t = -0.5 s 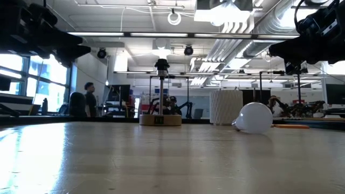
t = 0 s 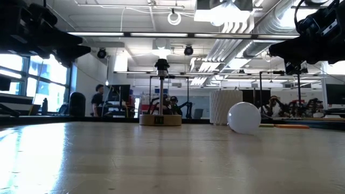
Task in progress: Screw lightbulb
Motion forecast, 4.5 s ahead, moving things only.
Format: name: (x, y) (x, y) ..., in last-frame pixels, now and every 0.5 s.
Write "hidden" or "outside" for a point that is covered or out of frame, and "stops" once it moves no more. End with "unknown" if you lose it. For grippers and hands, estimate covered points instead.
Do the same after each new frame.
white lightbulb: (244, 118) (249, 118) (254, 119) (258, 119) (250, 118) (249, 118) (256, 119) (254, 118) (249, 118) (250, 118)

